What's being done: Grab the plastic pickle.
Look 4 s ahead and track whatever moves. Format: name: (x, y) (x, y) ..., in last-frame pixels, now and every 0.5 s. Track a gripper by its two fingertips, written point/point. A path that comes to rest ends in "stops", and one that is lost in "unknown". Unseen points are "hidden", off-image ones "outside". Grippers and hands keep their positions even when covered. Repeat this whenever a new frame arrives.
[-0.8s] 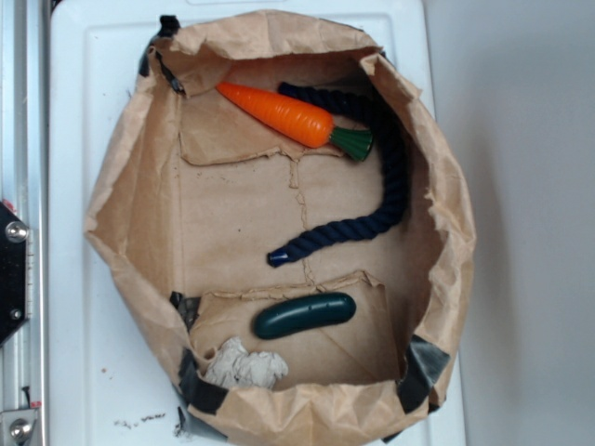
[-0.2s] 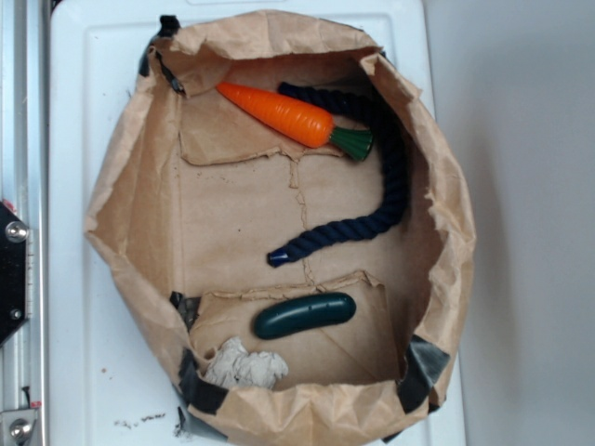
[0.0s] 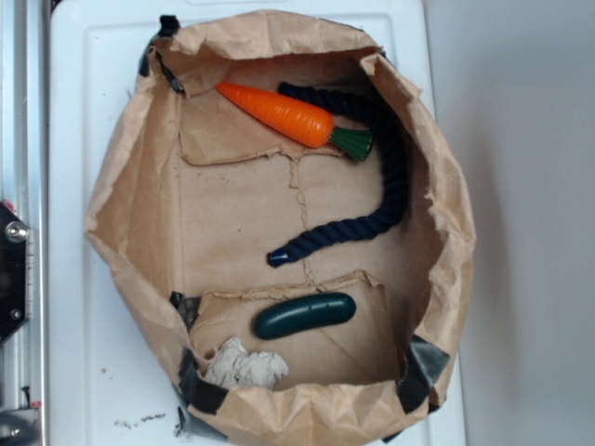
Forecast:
dark green plastic pickle: (304, 315) (304, 315) hidden (304, 315) (304, 315) hidden hidden hidden (290, 223)
black robot gripper: outside (177, 209)/(177, 358) (242, 200)/(245, 336) (299, 185)/(305, 308) (311, 223)/(316, 323) (307, 255)/(313, 339) (303, 263)/(310, 334) (299, 237)/(305, 297) (295, 210)/(301, 261)

